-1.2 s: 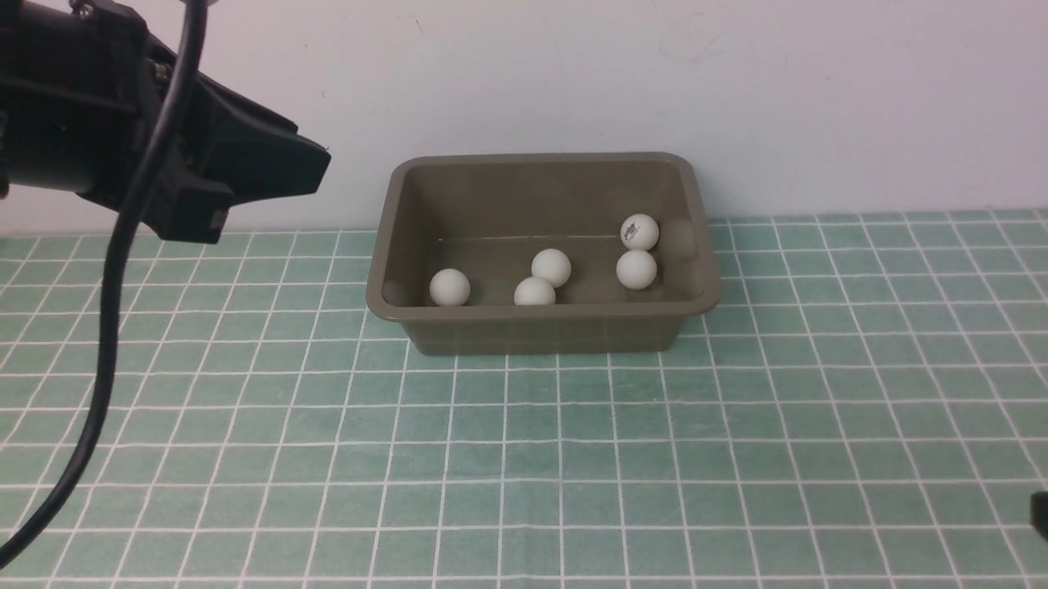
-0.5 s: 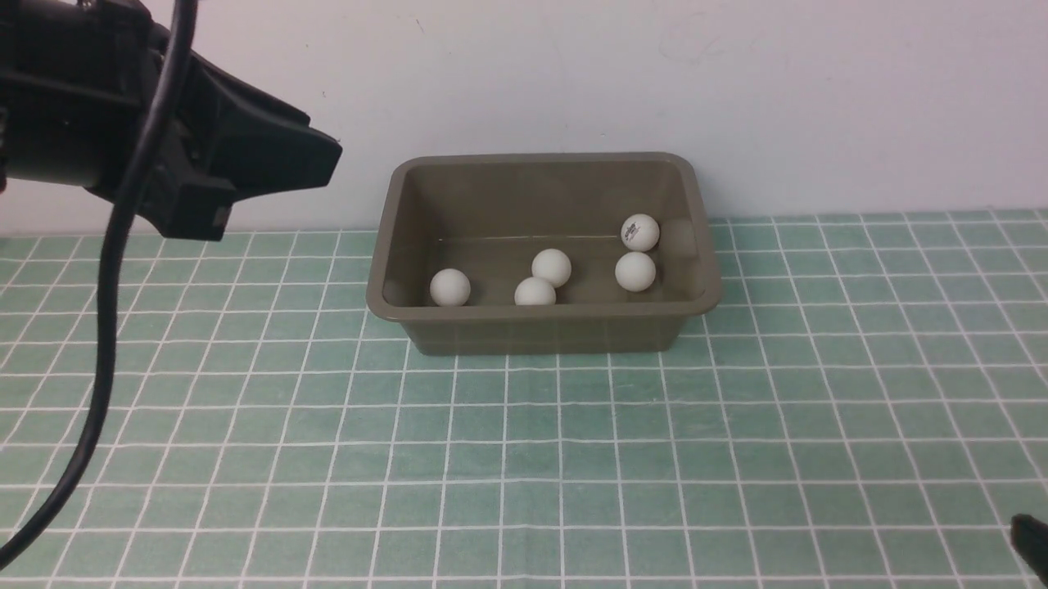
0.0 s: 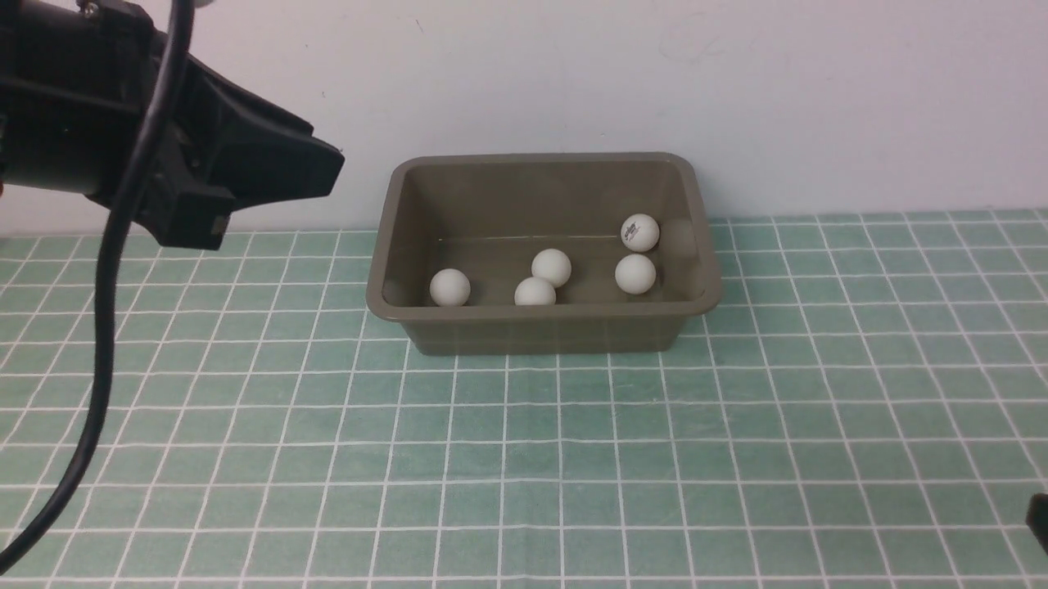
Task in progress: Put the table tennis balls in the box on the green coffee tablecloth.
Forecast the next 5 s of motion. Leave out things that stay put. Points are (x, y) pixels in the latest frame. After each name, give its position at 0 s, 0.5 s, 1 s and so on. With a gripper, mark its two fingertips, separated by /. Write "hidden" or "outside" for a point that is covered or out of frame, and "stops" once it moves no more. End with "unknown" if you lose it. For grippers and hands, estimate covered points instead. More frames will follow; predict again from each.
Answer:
robot's left gripper: (310, 146)/(331, 167) (311, 148)/(331, 169) (312, 150)/(332, 172) (335, 129)/(355, 148) (371, 35)/(393, 45) (299, 85)/(323, 107) (94, 345)/(127, 389) (90, 411)/(127, 428) outside outside outside
robot's right gripper: outside (1028, 552)/outside outside outside outside stops

